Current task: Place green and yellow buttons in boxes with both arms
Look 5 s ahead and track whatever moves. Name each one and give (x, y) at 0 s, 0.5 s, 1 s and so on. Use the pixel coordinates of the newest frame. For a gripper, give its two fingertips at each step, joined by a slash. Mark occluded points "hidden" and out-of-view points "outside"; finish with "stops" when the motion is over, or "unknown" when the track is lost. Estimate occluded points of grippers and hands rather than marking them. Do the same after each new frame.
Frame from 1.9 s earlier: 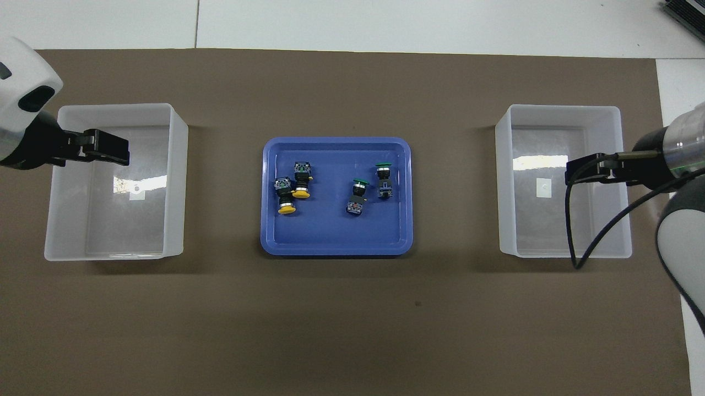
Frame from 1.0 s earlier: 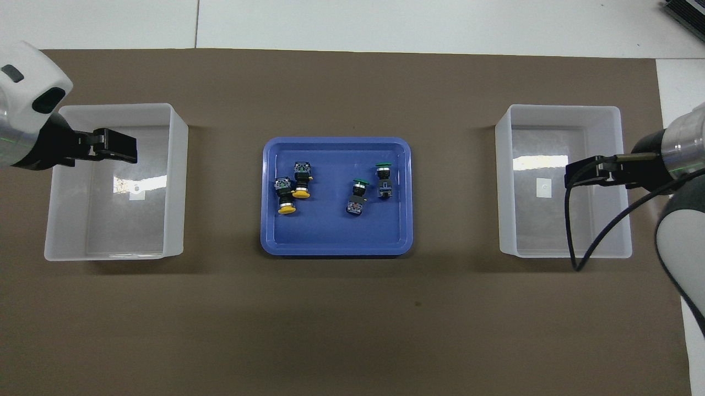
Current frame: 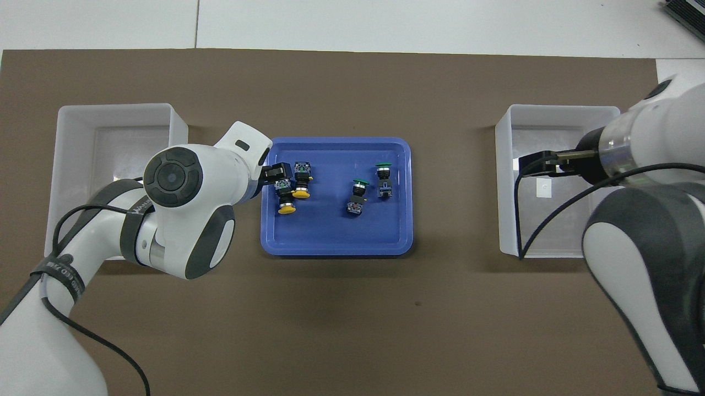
yellow push button: (284, 196) (284, 196) (284, 196) (284, 196) hidden hidden (246, 171) (224, 164) (150, 160) (95, 166) (82, 167)
green push button: (383, 181) (383, 181) (383, 181) (383, 181) (383, 181) (383, 181) (401, 180) (459, 178) (555, 179) (565, 162) (568, 154)
robot's left gripper: (280, 172)/(244, 181) (289, 190)/(259, 197) (296, 198)/(267, 205) (303, 203)/(278, 209) (298, 202)/(282, 206) (295, 199)/(278, 203) (268, 181)/(250, 186) (226, 168)/(206, 173) (156, 173)/(133, 176) (107, 179)/(84, 181) (102, 180)/(80, 181)
robot's right gripper: (587, 170)/(533, 172) (485, 169)/(438, 167) (431, 172)/(389, 171) (411, 186)/(372, 189) (398, 195)/(373, 198) (402, 186)/(381, 187) (402, 189)/(388, 188) (489, 188)/(474, 185) (574, 189)/(558, 189) (574, 170)/(561, 171) (580, 161)/(567, 161)

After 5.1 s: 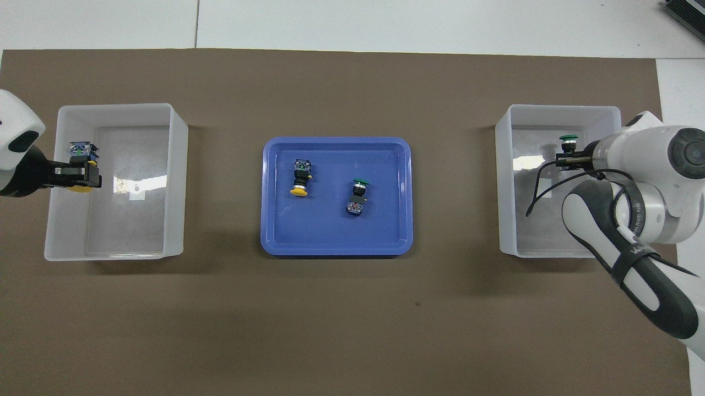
yellow push button: (81, 167) (109, 164) (126, 165) (144, 172) (150, 174) (150, 174) hidden hidden (150, 174) stops
green push button: (357, 198) (357, 198) (357, 198) (357, 198) (357, 198) hidden hidden hidden hidden (455, 133) (499, 131)
robot's left gripper: (105, 180)/(83, 181) (128, 174)/(109, 175) (148, 177)/(130, 179) (159, 177)/(123, 179) (149, 157)/(106, 158) (197, 144)/(159, 150) (262, 152)/(227, 162) (299, 166)/(265, 176) (318, 177)/(288, 186) (310, 180)/(298, 183) (297, 166)/(283, 170)
robot's right gripper: (581, 161)/(568, 161) (595, 155)/(558, 156) (572, 148)/(527, 147) (491, 155)/(447, 151) (418, 170)/(376, 164) (381, 188)/(342, 182) (374, 197)/(337, 193) (365, 195)/(348, 194) (414, 158)/(396, 155) (495, 126)/(475, 123) (538, 134)/(517, 133)

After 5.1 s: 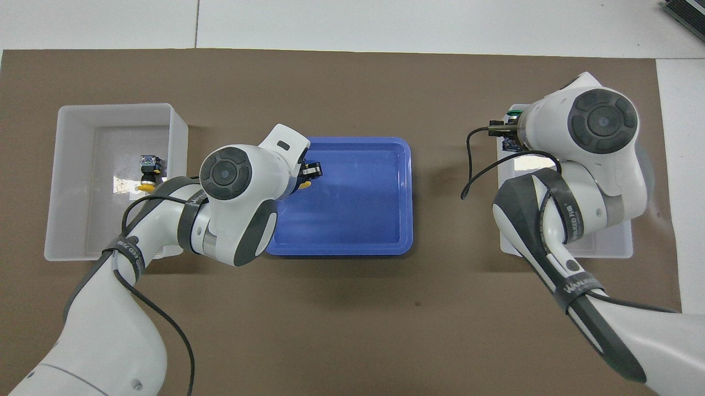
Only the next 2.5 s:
yellow push button: (301, 172) (197, 140) (117, 146) (115, 170) (127, 194) (127, 194)
green push button: (513, 130) (558, 145) (551, 150) (550, 153) stops
robot's left gripper: (281, 160)/(267, 165) (197, 144)/(183, 149) (118, 153)/(103, 154) (124, 183)/(110, 185) (128, 177)/(93, 179) (102, 154)/(59, 155)
robot's right gripper: (545, 135)/(525, 135) (572, 145)/(553, 146) (565, 149)/(547, 150) (570, 152)/(543, 154) (600, 145)/(555, 147) (619, 157)/(566, 156)

